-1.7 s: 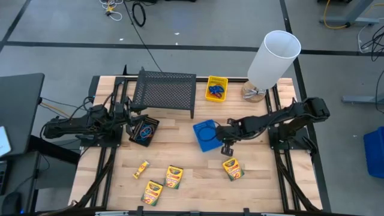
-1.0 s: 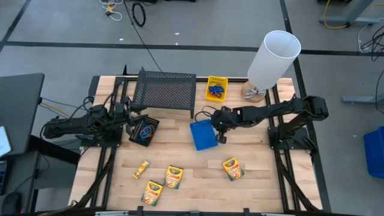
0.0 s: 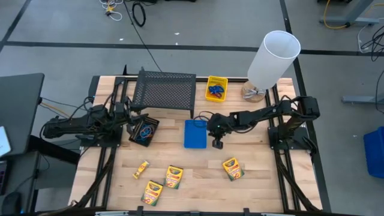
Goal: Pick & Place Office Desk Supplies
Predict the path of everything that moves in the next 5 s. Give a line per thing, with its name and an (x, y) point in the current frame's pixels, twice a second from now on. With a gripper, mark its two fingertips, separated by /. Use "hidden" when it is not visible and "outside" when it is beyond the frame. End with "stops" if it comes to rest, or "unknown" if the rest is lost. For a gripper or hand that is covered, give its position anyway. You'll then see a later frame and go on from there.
yellow crayon box: (233, 169) (233, 169) (233, 169) (233, 169) (233, 168) (228, 161) (220, 151) (220, 150) stops
robot's right gripper: (209, 135)/(209, 135) (220, 148)/(220, 148) (235, 177)/(236, 169) (248, 182)/(251, 175) (243, 185)/(243, 185) (233, 172)/(233, 172) (229, 152)/(229, 152) (232, 153)/(232, 153) (229, 148)/(229, 148) (227, 150)/(227, 150) (227, 153)/(227, 153)

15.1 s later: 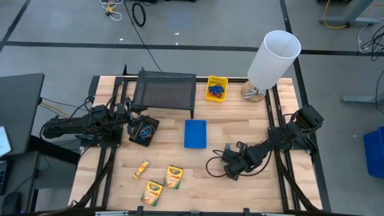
yellow crayon box: (227, 152) (227, 152) (227, 152) (227, 152) (227, 152) (227, 152) (227, 152) (225, 148) (214, 134) (201, 121) (197, 120)
robot's right gripper: (230, 160)/(230, 160) (234, 157)/(235, 151) (234, 144)/(231, 136) (233, 148)/(229, 141) (230, 150)/(224, 140) (229, 154)/(223, 145) (229, 154)/(223, 148) (227, 146)/(227, 145) (211, 131)/(211, 131) (199, 115)/(199, 115) (199, 119)/(199, 119)

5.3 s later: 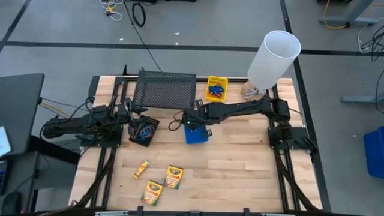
yellow crayon box: (173, 177) (173, 177) (173, 177) (173, 177) (173, 177) (173, 177) (173, 177) (173, 177) (174, 180) (178, 179) (180, 169)
robot's left gripper: (149, 109)/(150, 117) (149, 109)/(150, 117) (149, 109)/(150, 117) (149, 110)/(150, 117) (150, 113)/(151, 120) (152, 117)/(152, 123) stops
robot's right gripper: (197, 119)/(197, 119) (197, 118)/(196, 117) (197, 119)/(195, 111) (189, 137)/(187, 129) (181, 166)/(178, 159) (179, 176)/(178, 169) (178, 173)/(177, 166) (177, 173)/(177, 165) (177, 174)/(177, 171) (179, 171)/(179, 171) (183, 167)/(183, 167)

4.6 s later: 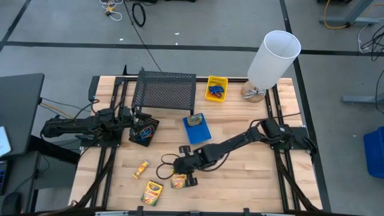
yellow crayon box: (179, 178) (181, 167) (186, 148) (188, 130) (190, 127) stops
robot's right gripper: (179, 170)/(179, 170) (184, 163)/(184, 163) (190, 141)/(190, 141) (192, 126)/(192, 126) (192, 122)/(192, 122) (195, 122)/(195, 122) (194, 123)/(194, 122) (193, 118)/(193, 114) (179, 163)/(177, 156) (168, 189)/(165, 184) (159, 188)/(159, 188)

